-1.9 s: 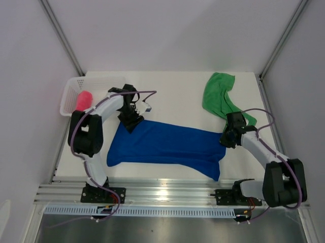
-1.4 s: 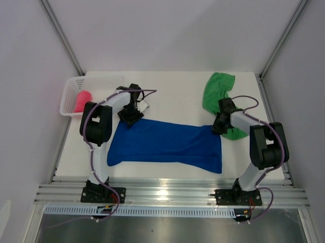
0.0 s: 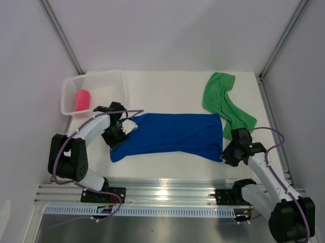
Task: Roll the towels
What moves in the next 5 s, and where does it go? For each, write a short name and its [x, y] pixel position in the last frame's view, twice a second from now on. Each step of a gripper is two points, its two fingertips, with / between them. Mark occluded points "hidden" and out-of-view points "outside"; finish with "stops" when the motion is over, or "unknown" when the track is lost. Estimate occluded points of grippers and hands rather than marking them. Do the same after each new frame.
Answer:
white plastic basket: [95, 93] [95, 93] [95, 93] [95, 93] [94, 94] [91, 99] stops
robot's left gripper: [109, 144]/[114, 150] [132, 99]/[137, 102] [131, 96]/[136, 99] [124, 93]/[130, 97] [121, 105]/[124, 107] [115, 115]/[117, 117] [112, 107]/[119, 117] [113, 153]/[116, 163] [111, 149]/[113, 159] [114, 152]/[116, 160] [115, 156]/[115, 156]
robot's right gripper: [221, 158]/[225, 161] [220, 158]/[223, 160] [221, 158]/[223, 160] [220, 159]/[222, 161] [220, 159]/[222, 160] [220, 158]/[222, 160] [219, 150]/[224, 153] [212, 148]/[218, 142] [215, 165]/[217, 158] [217, 163]/[219, 157] [219, 158]/[219, 158]

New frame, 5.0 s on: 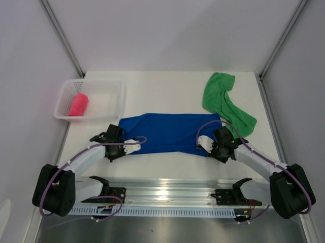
blue towel: [168, 135] [169, 141] [169, 144] [168, 145] [167, 143] [166, 141] stops
robot's left gripper: [116, 156]/[116, 156] [112, 159]/[112, 159] [109, 165]/[109, 165] [110, 160]/[110, 160] [114, 141]/[114, 142] [113, 136]/[113, 136] [114, 132]/[114, 133] [113, 128]/[115, 131] [111, 126]/[115, 130] [108, 123]/[113, 128] [108, 150]/[111, 157]
robot's right gripper: [219, 158]/[219, 158] [225, 165]/[225, 165] [226, 165]/[226, 165] [226, 154]/[226, 154] [219, 136]/[219, 136] [220, 131]/[220, 131] [220, 130]/[220, 130] [220, 128]/[222, 126] [221, 121]/[224, 119] [220, 122]/[225, 122] [224, 148]/[228, 150]

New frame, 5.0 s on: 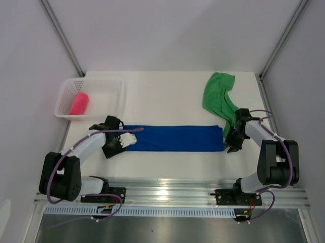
blue towel: [167, 139] [167, 139] [167, 141] [168, 145] [167, 147] [167, 149] [166, 150] [166, 150] [166, 150] [165, 150] [164, 149]
robot's left gripper: [108, 149]/[111, 157] [110, 148]/[111, 150] [109, 149]/[109, 149] [108, 156]/[108, 156] [102, 162]/[104, 170] [104, 137]/[108, 142] [111, 138]/[116, 143] [113, 139]/[115, 140] [114, 140]/[114, 140] [111, 136]/[111, 136] [110, 136]/[110, 136]
robot's right gripper: [224, 149]/[227, 151] [221, 150]/[223, 152] [223, 152]/[223, 152] [226, 152]/[226, 152] [225, 156]/[229, 160] [224, 131]/[228, 133] [220, 139]/[223, 140] [219, 141]/[223, 142] [221, 140]/[221, 140] [222, 136]/[222, 136] [219, 134]/[219, 134]

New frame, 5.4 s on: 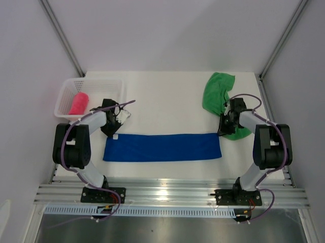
robot's left gripper: [110, 136]/[111, 137] [110, 135]/[110, 135] [108, 134]/[113, 138] [112, 137]/[112, 137] [108, 134]/[111, 136] [119, 144]/[121, 148] [115, 159]/[117, 162] [117, 156]/[121, 161] [107, 136]/[114, 141] [100, 139]/[107, 143] [102, 138]/[109, 141]
robot's right gripper: [217, 134]/[219, 135] [220, 133]/[224, 134] [217, 154]/[221, 156] [221, 157]/[221, 157] [224, 143]/[227, 145] [183, 144]/[183, 144] [179, 138]/[179, 138] [193, 133]/[196, 133] [215, 148]/[223, 154] [215, 154]/[221, 159] [221, 155]/[221, 155]

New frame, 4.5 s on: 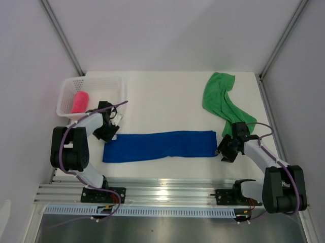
blue towel: [160, 146] [162, 147] [163, 147] [163, 147] [170, 148] [172, 148] [161, 149] [153, 149] [150, 149] stops
robot's left gripper: [100, 139]/[107, 143] [102, 138]/[109, 141] [103, 137]/[109, 140] [104, 138]/[110, 141] [105, 138]/[111, 142] [107, 135]/[114, 138] [114, 138]/[120, 140] [121, 146]/[126, 147] [122, 146]/[124, 147] [121, 146]/[125, 147] [115, 140]/[121, 141]
robot's right gripper: [215, 154]/[221, 159] [221, 155]/[221, 155] [221, 154]/[225, 157] [218, 153]/[223, 156] [225, 155]/[225, 155] [230, 138]/[230, 138] [174, 134]/[174, 134] [143, 135]/[143, 135] [130, 149]/[130, 149] [126, 151]/[126, 151] [120, 157]/[126, 154]

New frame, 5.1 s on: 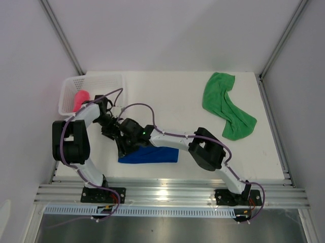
robot's left gripper: [115, 139]/[121, 140] [114, 140]/[119, 141] [120, 143]/[126, 146] [125, 140]/[130, 144] [131, 141]/[131, 141] [128, 137]/[128, 137] [124, 140]/[124, 140] [118, 135]/[124, 138] [119, 153]/[124, 157] [123, 157]/[125, 158] [121, 155]/[121, 155]
robot's right gripper: [119, 156]/[125, 154] [135, 145]/[141, 142] [176, 155]/[182, 155] [176, 156]/[181, 157] [172, 156]/[177, 156] [175, 158]/[175, 158] [175, 160]/[175, 160] [175, 159]/[177, 159] [175, 137]/[179, 138] [173, 139]/[176, 139] [176, 138]/[177, 138]

